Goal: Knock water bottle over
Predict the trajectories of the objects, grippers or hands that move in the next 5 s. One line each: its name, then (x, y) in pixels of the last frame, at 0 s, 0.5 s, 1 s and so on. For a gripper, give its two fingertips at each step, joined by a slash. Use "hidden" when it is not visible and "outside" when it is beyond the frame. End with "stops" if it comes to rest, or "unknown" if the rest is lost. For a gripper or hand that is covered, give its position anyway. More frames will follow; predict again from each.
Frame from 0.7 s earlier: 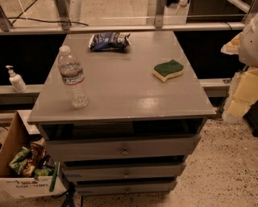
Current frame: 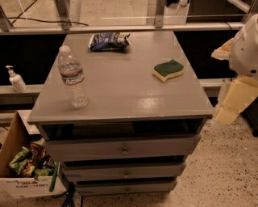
robot gripper with yellow fingers: (218, 125)/(213, 55) (190, 123)/(194, 59) (171, 119)/(180, 60) (162, 115)/(173, 60) (150, 112)/(163, 58) (131, 105)/(145, 54) (114, 100)/(131, 53) (102, 95)/(121, 52) (87, 85)/(111, 49) (73, 77)/(102, 46) (61, 74)/(95, 45)

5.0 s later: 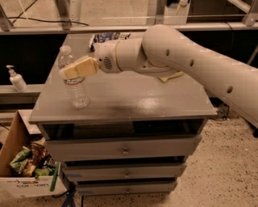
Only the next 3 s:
clear plastic water bottle: (73, 78) (71, 76) (73, 77) (75, 77) (75, 69) (75, 73) (75, 74)
robot gripper with yellow fingers: (61, 74)/(95, 45) (43, 68)/(81, 44) (44, 59)/(80, 38) (56, 55)/(87, 34) (69, 59)/(95, 37) (80, 65)/(109, 40) (94, 70)/(121, 41)

